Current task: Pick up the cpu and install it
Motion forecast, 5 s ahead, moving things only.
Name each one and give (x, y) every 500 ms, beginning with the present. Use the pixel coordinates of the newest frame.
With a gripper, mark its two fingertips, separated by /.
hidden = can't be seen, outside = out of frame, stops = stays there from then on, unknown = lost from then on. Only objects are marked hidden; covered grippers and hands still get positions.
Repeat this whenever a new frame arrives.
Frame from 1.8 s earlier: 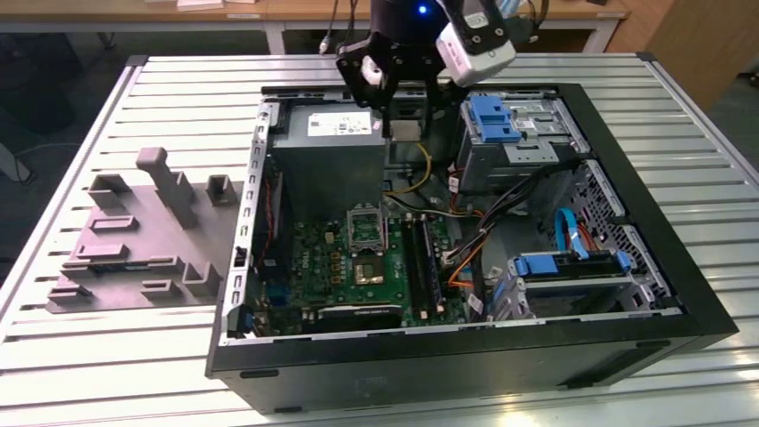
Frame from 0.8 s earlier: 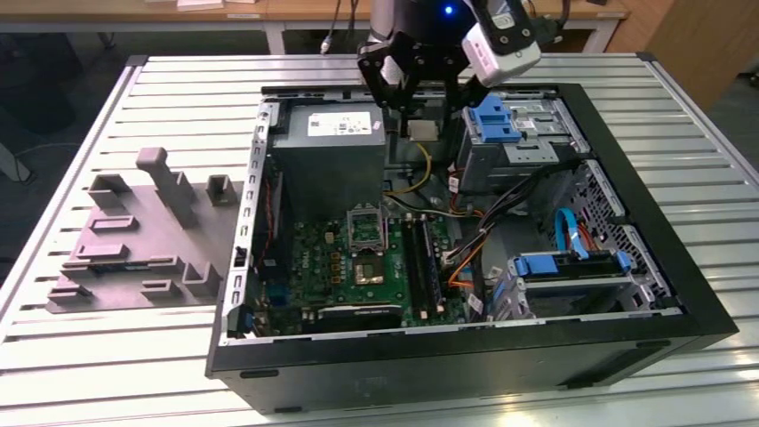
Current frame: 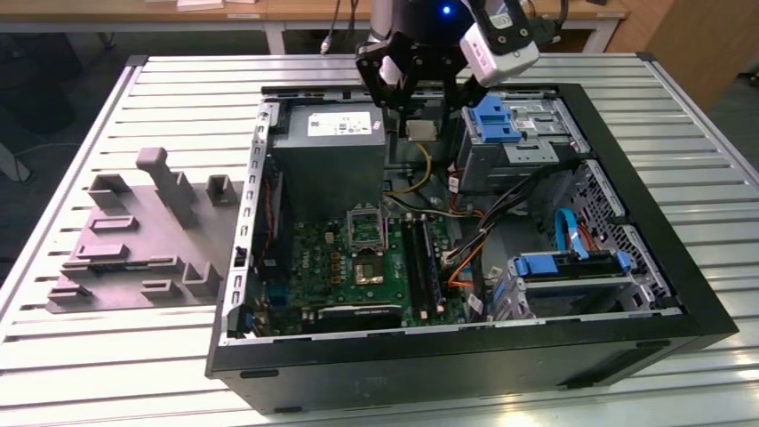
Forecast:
square silver CPU: (421, 130) (421, 130) (420, 130) (419, 130) (417, 130) (415, 130) (414, 130) (413, 131) (410, 132) (407, 134) (404, 135)
gripper: (441, 133)/(406, 134) (441, 133)/(406, 134) (441, 133)/(406, 134) (439, 133)/(404, 134) (437, 133)/(403, 134) (437, 133)/(402, 134) (434, 134)/(400, 134) (434, 134)/(400, 134) (434, 134)/(399, 135) (430, 136)/(395, 137) (423, 138)/(389, 139)

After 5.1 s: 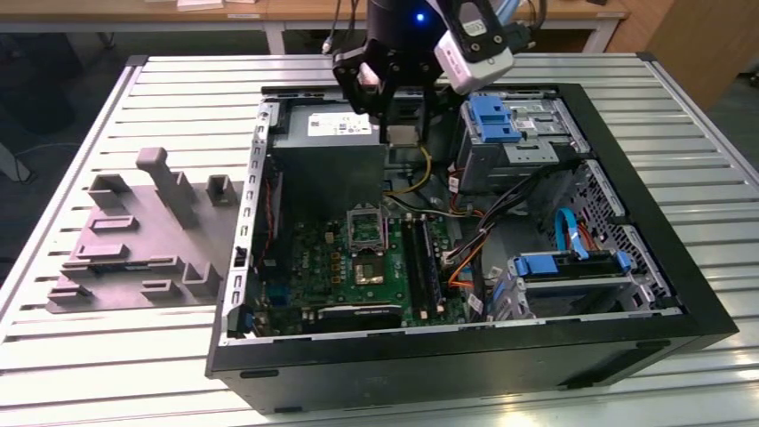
square silver CPU: (403, 135) (401, 139) (401, 143) (401, 145) (401, 146) (401, 147) (401, 147) (400, 148) (398, 152) (397, 155) (396, 161)
gripper: (423, 139)/(388, 140) (420, 142)/(386, 144) (420, 146)/(386, 148) (420, 147)/(386, 149) (420, 149)/(386, 151) (420, 150)/(386, 152) (420, 150)/(386, 152) (420, 151)/(386, 153) (419, 155)/(385, 157) (417, 159)/(383, 161) (417, 165)/(383, 168)

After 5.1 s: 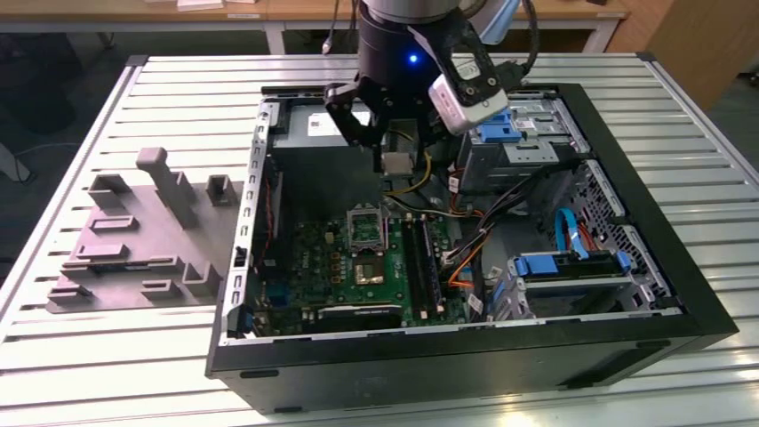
square silver CPU: (396, 163) (395, 168) (394, 173) (394, 174) (394, 176) (393, 178) (392, 181) (390, 185) (389, 190) (388, 196) (388, 200)
gripper: (417, 166)/(382, 169) (415, 172)/(381, 174) (414, 178)/(380, 180) (414, 178)/(380, 180) (414, 179)/(380, 181) (414, 183)/(380, 186) (411, 185)/(377, 188) (411, 189)/(377, 191) (410, 194)/(376, 196) (409, 199)/(376, 202) (408, 204)/(376, 207)

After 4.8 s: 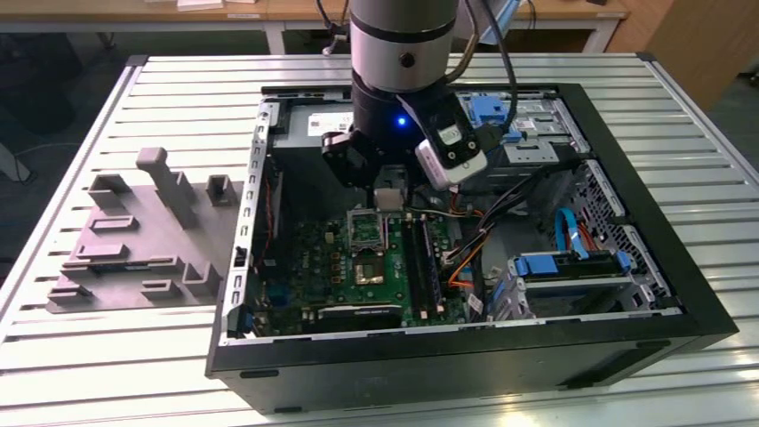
square silver CPU: (388, 199) (388, 201) (388, 203) (388, 204) (387, 210) (384, 215) (379, 219) (377, 225) (376, 230) (375, 234) (375, 236)
gripper: (409, 202)/(376, 205) (408, 207)/(376, 209) (408, 208)/(376, 210) (407, 208)/(375, 210) (406, 213)/(375, 215) (406, 219)/(374, 221) (401, 223)/(369, 226) (398, 229)/(366, 231) (396, 234)/(366, 237) (395, 240)/(365, 242) (395, 241)/(365, 243)

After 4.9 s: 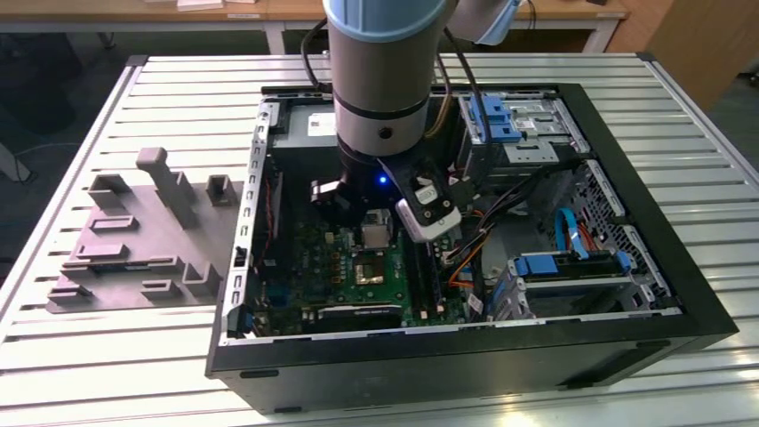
square silver CPU: (375, 236) (374, 238) (373, 240) (372, 241) (371, 243) (371, 244) (371, 244) (370, 245) (370, 248) (369, 253) (369, 257)
gripper: (395, 240)/(365, 243) (395, 241)/(365, 243) (395, 241)/(365, 243) (395, 244)/(364, 246) (392, 247)/(361, 250) (391, 249)/(361, 251) (391, 249)/(361, 251) (391, 249)/(360, 252) (390, 252)/(360, 255) (389, 257)/(359, 260) (388, 261)/(359, 264)

